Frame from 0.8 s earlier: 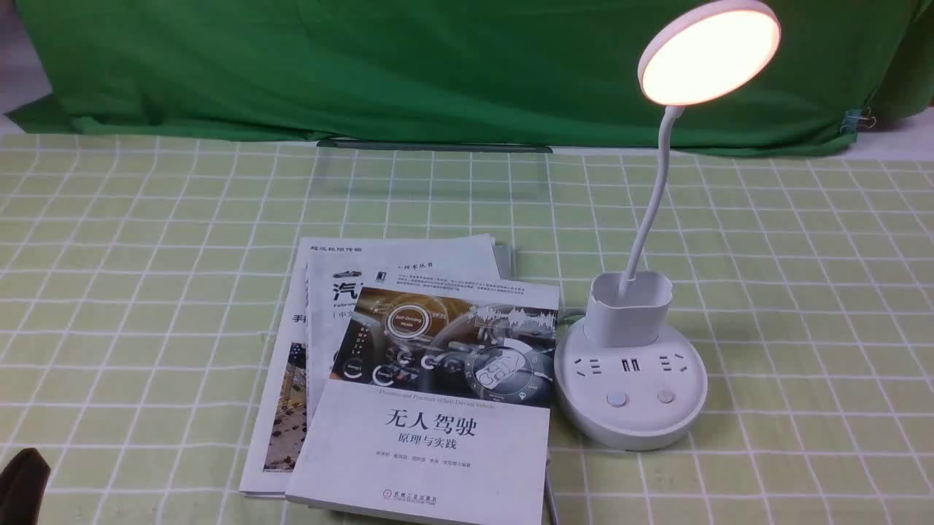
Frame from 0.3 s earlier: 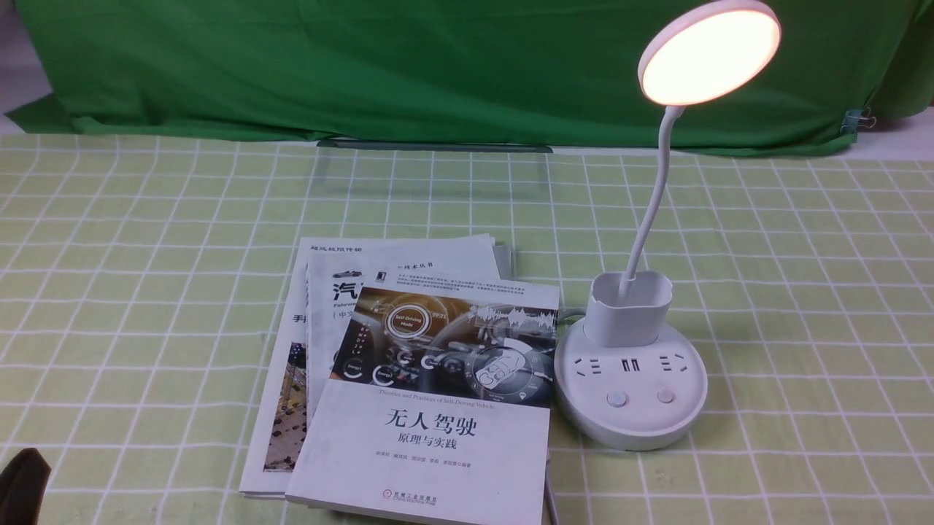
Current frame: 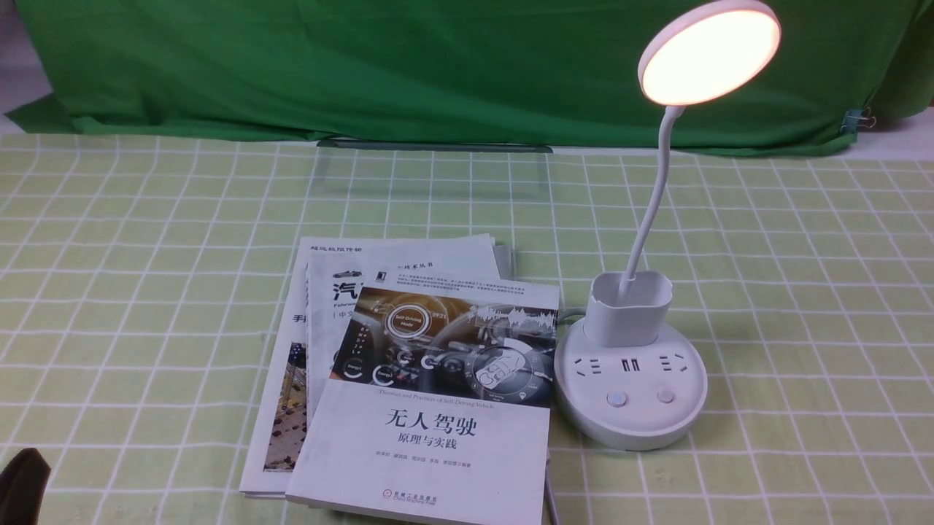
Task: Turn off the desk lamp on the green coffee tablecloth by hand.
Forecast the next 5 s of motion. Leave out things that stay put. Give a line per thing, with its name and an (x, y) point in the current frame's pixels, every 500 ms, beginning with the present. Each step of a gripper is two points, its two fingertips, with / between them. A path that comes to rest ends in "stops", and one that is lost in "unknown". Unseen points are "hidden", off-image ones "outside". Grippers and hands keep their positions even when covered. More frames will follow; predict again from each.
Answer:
robot's right gripper: outside outside outside (901, 394)/(907, 393) (700, 388)/(705, 386) (651, 366)/(656, 364) (644, 370)/(649, 368) (645, 363)/(650, 361) (648, 372)/(653, 370) (654, 350)/(659, 348) (650, 360)/(655, 358)

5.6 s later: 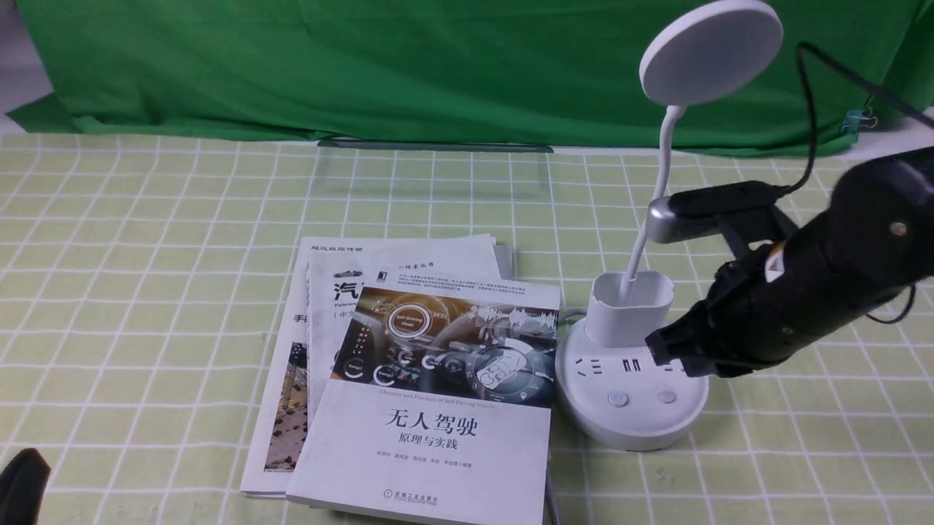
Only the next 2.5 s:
robot's right gripper: (672, 339)/(680, 337) (793, 353)/(805, 348) (924, 347)/(930, 345) outside stops

